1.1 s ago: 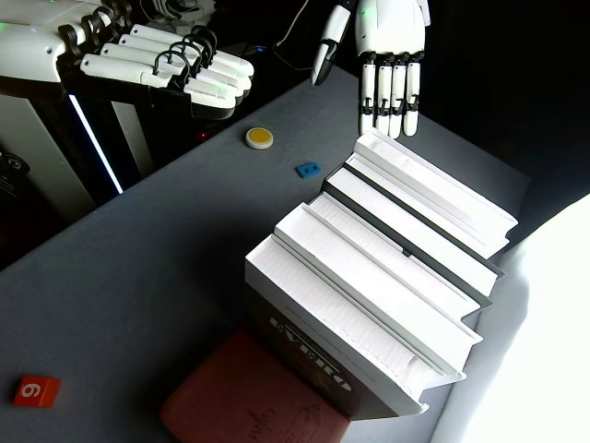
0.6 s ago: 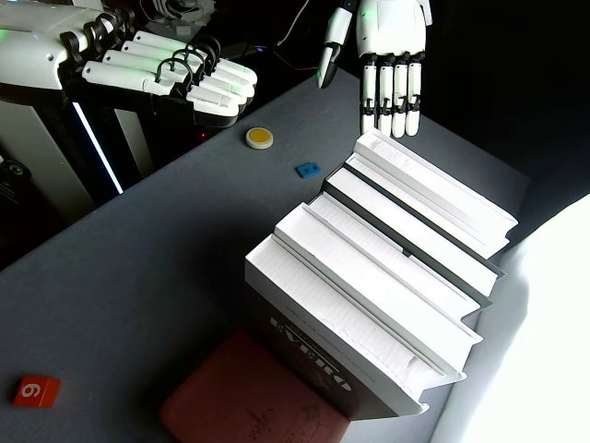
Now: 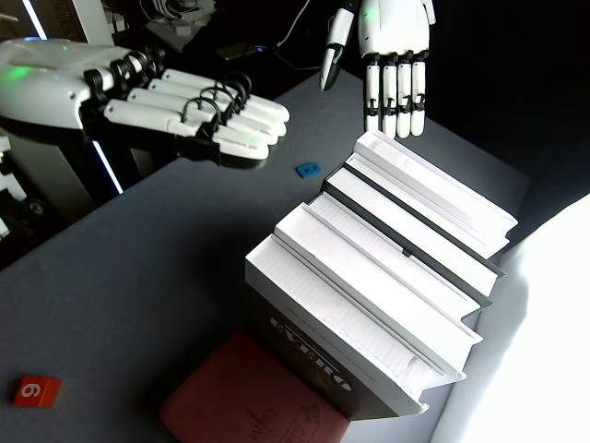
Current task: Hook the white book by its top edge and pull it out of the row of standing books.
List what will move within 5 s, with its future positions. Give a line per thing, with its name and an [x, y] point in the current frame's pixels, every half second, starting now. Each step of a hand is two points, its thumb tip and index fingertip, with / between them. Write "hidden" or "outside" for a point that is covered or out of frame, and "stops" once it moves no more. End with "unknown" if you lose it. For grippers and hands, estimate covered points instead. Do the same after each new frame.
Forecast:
white hardcover book: [352, 312] [352, 312] [352, 312] [347, 305] [335, 291] [314, 268] [296, 251] [287, 245] [278, 238] [273, 235] [259, 253]
left robot hand: [216, 116]/[288, 115] [244, 158]/[319, 162] [272, 200]/[350, 209] [248, 195]/[323, 206] [215, 176]/[287, 185] [187, 155]/[254, 164] [170, 143]/[233, 152] [165, 141]/[225, 149] [159, 141]/[217, 147] [155, 143]/[212, 151] [149, 182]/[188, 201]
right robot hand: [324, 90]/[372, 137] [318, 90]/[364, 140] [313, 91]/[357, 143] [311, 93]/[356, 146] [308, 95]/[354, 148] [310, 97]/[358, 148] [314, 102]/[366, 146] [305, 103]/[357, 151] [295, 103]/[346, 155] [279, 100]/[327, 156] [275, 100]/[324, 156]

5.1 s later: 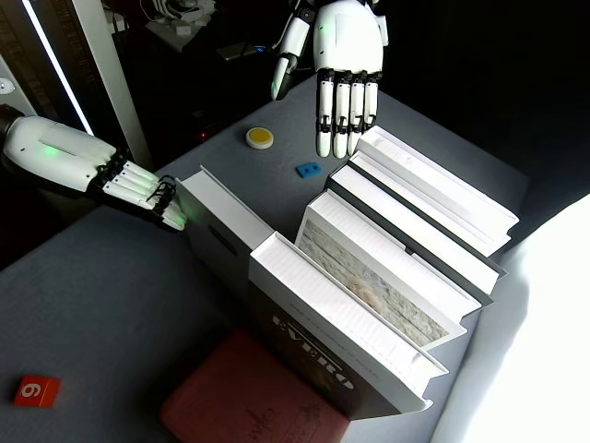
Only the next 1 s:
left robot hand: [147, 192]/[183, 213] [152, 198]/[187, 221] [136, 153]/[185, 170]

